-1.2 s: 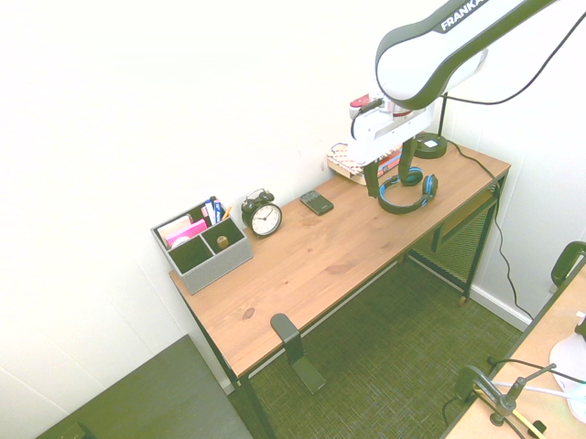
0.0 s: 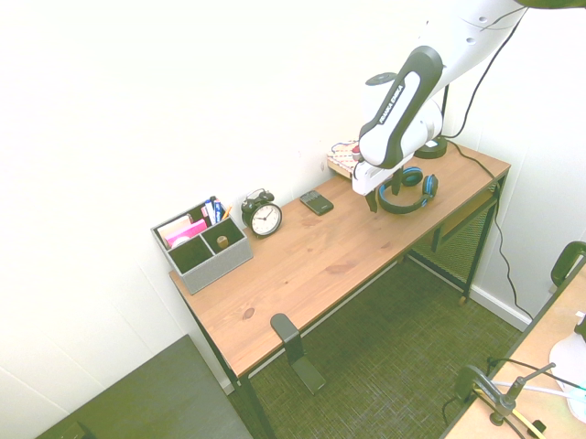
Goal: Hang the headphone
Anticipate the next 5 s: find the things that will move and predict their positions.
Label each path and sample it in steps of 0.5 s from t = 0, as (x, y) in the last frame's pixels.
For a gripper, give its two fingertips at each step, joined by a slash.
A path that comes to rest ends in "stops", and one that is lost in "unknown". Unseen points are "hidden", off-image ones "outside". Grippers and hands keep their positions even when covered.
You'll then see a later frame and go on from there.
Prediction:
black and blue headphones: (408, 190) (408, 190) (408, 190) (407, 189) (403, 196) (395, 226) (388, 257) (368, 298) (338, 349) (331, 368) (324, 373)
robot gripper: (375, 212)/(396, 195) (377, 210)/(396, 195) (379, 207)/(395, 196) (382, 206)/(390, 200) (381, 216)/(387, 211) (369, 249)/(375, 244) (356, 282)/(363, 277) (333, 322)/(340, 317) (301, 367)/(308, 361) (292, 386)/(305, 375) (288, 379)/(309, 362)

